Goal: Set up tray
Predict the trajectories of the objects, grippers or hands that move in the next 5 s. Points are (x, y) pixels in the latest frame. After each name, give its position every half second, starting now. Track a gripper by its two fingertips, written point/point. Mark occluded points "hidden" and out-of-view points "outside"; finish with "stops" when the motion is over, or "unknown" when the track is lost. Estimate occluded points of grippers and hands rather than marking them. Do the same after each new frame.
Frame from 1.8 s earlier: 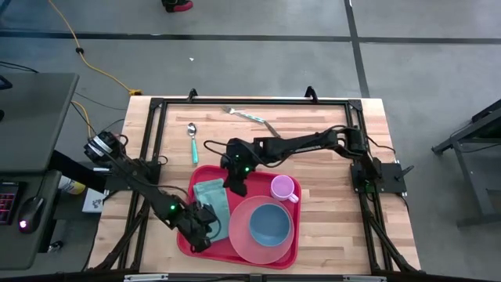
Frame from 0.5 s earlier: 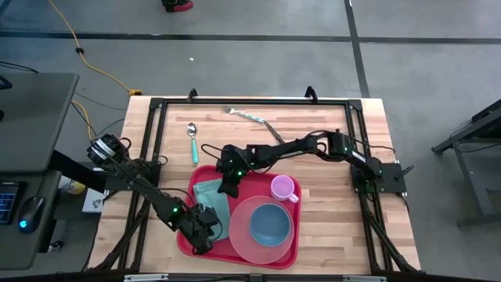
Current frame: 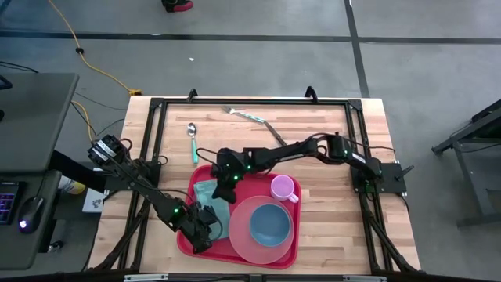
teal napkin: (213, 210) (211, 211) (204, 215) stops
robot's left gripper: (210, 231)/(210, 231) (204, 231)/(204, 231) (194, 236)/(194, 236) (196, 232)/(196, 236) (202, 226)/(202, 230) (207, 219)/(207, 220) (211, 208)/(211, 208) (217, 197)/(217, 198) (220, 192)/(220, 192) (216, 193)/(216, 193) (222, 196)/(222, 196)
robot's right gripper: (211, 199)/(211, 199) (217, 207)/(217, 207) (216, 204)/(216, 204) (216, 204)/(216, 204) (214, 201)/(214, 201) (213, 173)/(213, 173) (239, 143)/(239, 143) (248, 165)/(248, 165) stops

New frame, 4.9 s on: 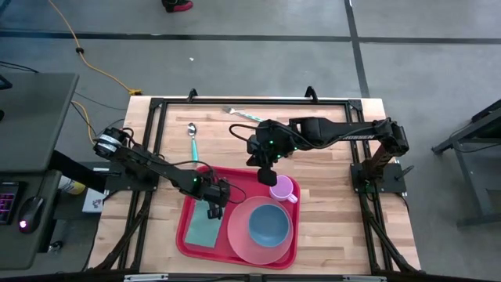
robot's left gripper: (222, 196)/(222, 196) (224, 193)/(224, 194) (228, 187)/(228, 188) (219, 156)/(219, 156) (180, 147)/(180, 148) (161, 168)/(161, 168) (169, 174)/(169, 174) (182, 179)/(182, 179) (174, 190)/(174, 190) (177, 212)/(177, 212) (183, 216)/(183, 216)
robot's right gripper: (247, 165)/(247, 165) (248, 165)/(248, 165) (248, 166)/(248, 166) (263, 153)/(263, 153) (287, 140)/(287, 140) (274, 144)/(274, 144) (273, 140)/(273, 140) (273, 152)/(273, 152) (274, 159)/(274, 159) (276, 157)/(276, 157) (277, 156)/(277, 156)

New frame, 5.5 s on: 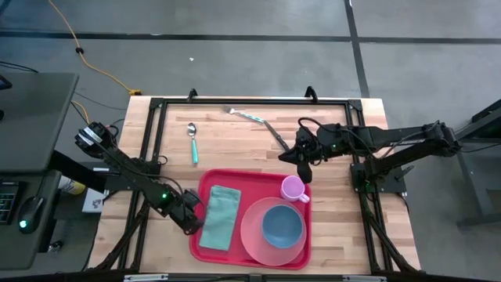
blue bowl: (283, 226) (288, 226) (293, 226) stops
robot's left gripper: (192, 218)/(192, 218) (197, 217)/(197, 217) (202, 213)/(202, 214) (207, 195)/(208, 197) (196, 157)/(196, 158) (177, 128)/(178, 129) (178, 129)/(179, 131) stops
robot's right gripper: (278, 158)/(278, 158) (279, 162)/(279, 162) (279, 161)/(279, 161) (279, 158)/(279, 158) (278, 149)/(278, 149) (281, 132)/(281, 132) (296, 110)/(296, 110) (291, 116)/(291, 115) (287, 122)/(295, 116) (283, 143)/(291, 138) (282, 146)/(289, 141)

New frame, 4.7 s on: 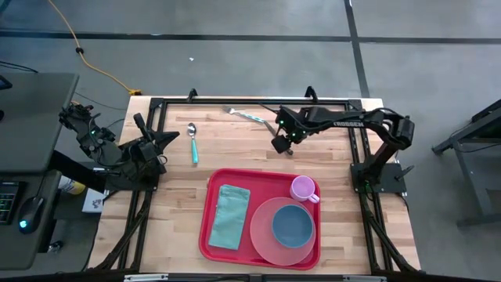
black-handled knife: (279, 138) (279, 138) (279, 138) (279, 138) (279, 138) (279, 138) (279, 138) (279, 138) (280, 138) (289, 138) (279, 136)
robot's right gripper: (282, 145)/(289, 140) (282, 148)/(289, 142) (282, 148)/(289, 143) (280, 147)/(287, 141) (280, 150)/(286, 144) (280, 149)/(286, 144) (280, 152)/(286, 148) (281, 150)/(284, 148) (284, 150)/(285, 149) (293, 147)/(295, 146) (286, 147)/(287, 146)

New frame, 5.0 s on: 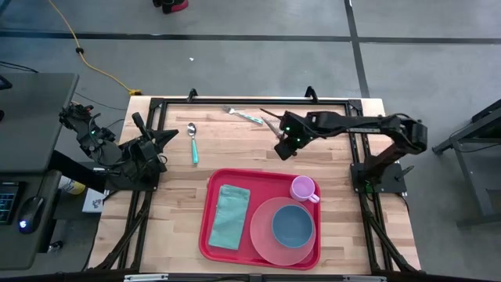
black-handled knife: (279, 136) (262, 141) (250, 161) (233, 161) (227, 144) (218, 132) (207, 125) (195, 118) (193, 112) (190, 113) (188, 112)
robot's left gripper: (178, 129)/(179, 131) (178, 129)/(179, 131) (178, 129)/(179, 131) (178, 129)/(179, 131) (180, 134)/(181, 137) (180, 132)/(181, 134) (188, 137)/(190, 140) (191, 120)/(201, 135) (197, 116)/(207, 129) (195, 115)/(204, 125) (203, 113)/(210, 120)
robot's right gripper: (286, 147)/(287, 146) (269, 154)/(270, 153) (259, 180)/(259, 179) (245, 177)/(245, 175) (238, 170)/(239, 168) (231, 134)/(232, 132) (212, 129)/(213, 127) (209, 130)/(210, 128) (209, 126)/(210, 124) stops

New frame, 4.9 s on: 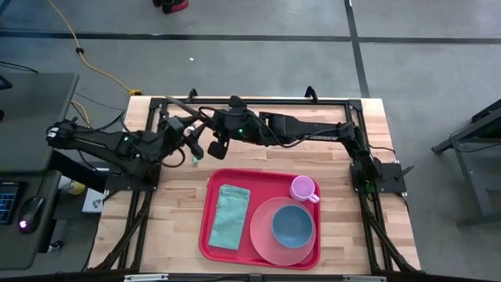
black-handled knife: (189, 110) (187, 116) (185, 122) (197, 157) (211, 195) (217, 205) (223, 203) (230, 210) (231, 214) (233, 217) (238, 220)
robot's left gripper: (201, 114)/(208, 121) (207, 116)/(210, 119) (207, 117)/(208, 119) (209, 157)/(209, 159) (214, 207)/(213, 209) (220, 210)/(220, 212) (227, 213)/(227, 214) (234, 218)/(234, 220) (232, 220)/(233, 222) (232, 219)/(234, 222) (233, 216)/(235, 219)
robot's right gripper: (206, 126)/(207, 123) (206, 128)/(207, 126) (213, 129)/(213, 129) (254, 97)/(254, 97) (269, 88)/(269, 88) (283, 75)/(283, 75) (291, 76)/(291, 76) (304, 72)/(304, 72) (320, 67)/(320, 67) stops

